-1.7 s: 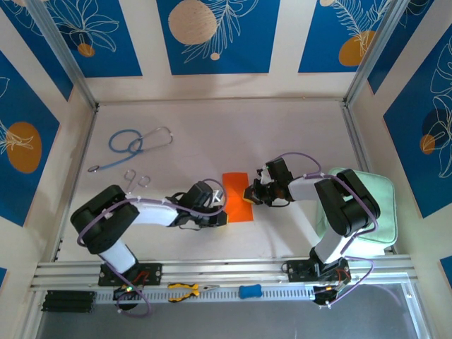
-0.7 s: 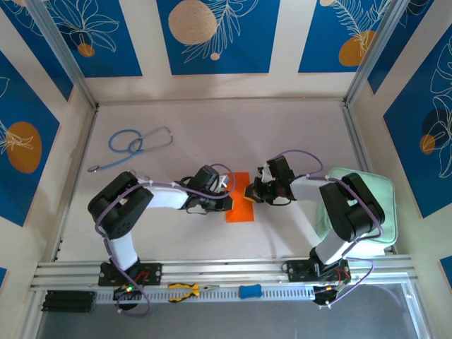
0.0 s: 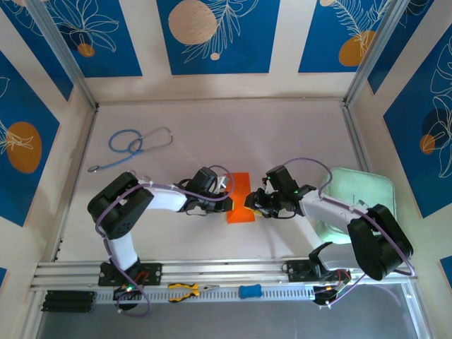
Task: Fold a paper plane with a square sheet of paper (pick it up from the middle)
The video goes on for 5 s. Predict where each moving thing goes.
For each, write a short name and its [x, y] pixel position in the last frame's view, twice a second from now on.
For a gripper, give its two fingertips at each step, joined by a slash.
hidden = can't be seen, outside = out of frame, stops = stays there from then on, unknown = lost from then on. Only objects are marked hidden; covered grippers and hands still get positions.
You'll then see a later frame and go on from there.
orange folded paper: [239, 197] [239, 197] [239, 197] [238, 197] [237, 196] [236, 196] [236, 196] [239, 195] [242, 193] [246, 192] [249, 190]
robot's left gripper: [232, 207]/[233, 207] [232, 207]/[233, 207] [232, 207]/[233, 207] [232, 207]/[233, 207] [232, 208]/[233, 207] [232, 208]/[233, 207] [232, 208]/[232, 208] [230, 199]/[233, 199] [219, 192]/[224, 192] [208, 187]/[215, 187] [197, 187]/[206, 186]
robot's right gripper: [246, 206]/[253, 210] [249, 213]/[257, 217] [246, 209]/[254, 214] [241, 207]/[249, 212] [239, 196]/[246, 201] [240, 194]/[246, 198] [243, 194]/[245, 196] [244, 193]/[245, 194] [249, 192]/[250, 192] [252, 188]/[253, 188] [257, 181]/[258, 181]

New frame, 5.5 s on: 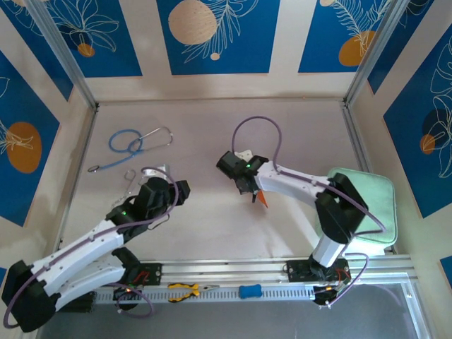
orange folded paper: [252, 188] [230, 191] stops
robot's left gripper: [174, 185]/[185, 183] [158, 187]/[170, 183] [181, 191]/[192, 190] [203, 194]/[212, 193] [207, 199]/[217, 197] [215, 197]/[222, 194] [216, 198]/[222, 195] [214, 199]/[221, 196] [217, 198]/[221, 196] stops
robot's right gripper: [256, 179]/[256, 178] [218, 191]/[225, 188] [236, 181]/[238, 182] [239, 188]/[239, 188] [239, 196]/[239, 196] stops

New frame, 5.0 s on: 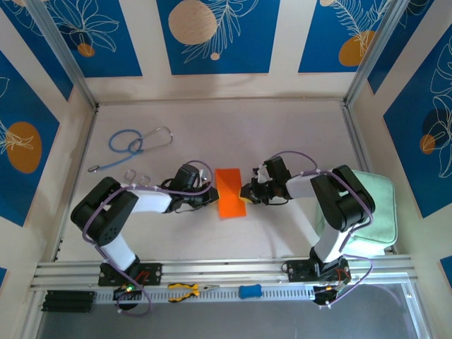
robot's left gripper: [218, 197]/[219, 197] [218, 194]/[218, 194] [217, 193]/[217, 193] [217, 193]/[217, 193] [217, 193]/[217, 193] [217, 193]/[217, 193] [216, 194]/[217, 194] [214, 196]/[217, 194] [202, 187]/[210, 183] [218, 178]/[221, 176] [230, 179]/[232, 178]
robot's right gripper: [239, 196]/[241, 197] [230, 195]/[238, 193] [218, 217]/[224, 205] [216, 215]/[222, 202] [218, 212]/[222, 202] [223, 210]/[226, 204] [223, 208]/[225, 205] [225, 207]/[225, 206] [230, 201]/[231, 201] [227, 209]/[227, 209] [231, 211]/[231, 211]

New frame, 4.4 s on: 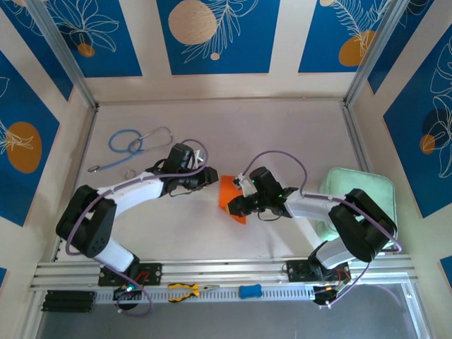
robot's left gripper: [213, 181]/[218, 178] [228, 178]/[230, 177] [237, 186]/[238, 185] [236, 191]/[237, 191] stops
robot's right gripper: [227, 209]/[228, 209] [230, 211]/[230, 211] [231, 210]/[231, 210] [233, 211]/[234, 211] [239, 208]/[240, 208] [238, 205]/[238, 205] stops

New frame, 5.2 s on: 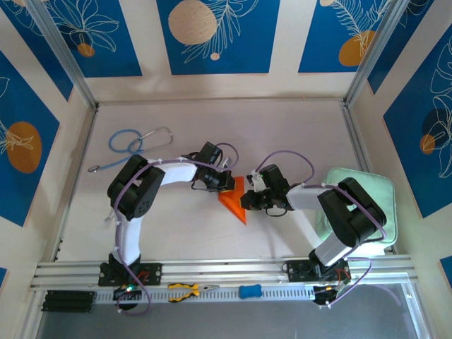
robot's left gripper: [233, 190]/[234, 190] [233, 190]/[234, 190] [233, 190]/[234, 190] [232, 186]/[235, 185] [226, 181]/[227, 181] [231, 201]/[231, 200] [232, 202]/[232, 202] stops

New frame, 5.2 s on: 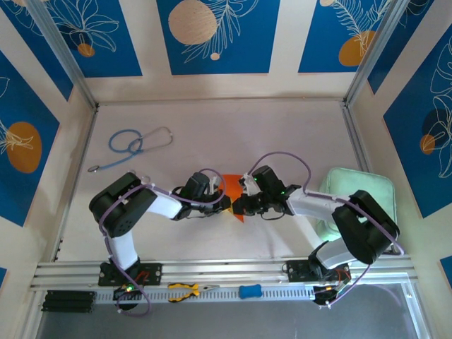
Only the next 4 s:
orange folded paper: [231, 194] [231, 194] [231, 195] [231, 195] [232, 196] [237, 199] [240, 201] stops
robot's left gripper: [232, 206]/[232, 205] [232, 206]/[233, 205] [232, 206]/[233, 205] [232, 205]/[233, 205] [232, 205]/[232, 205] [232, 205]/[232, 205] [230, 203]/[230, 203] [221, 198]/[222, 198] [236, 205]/[236, 205]
robot's right gripper: [232, 210]/[233, 210] [231, 215]/[231, 215] [238, 220]/[238, 220] [237, 218]/[237, 218] [236, 217]/[236, 217] [244, 224]/[245, 224] stops

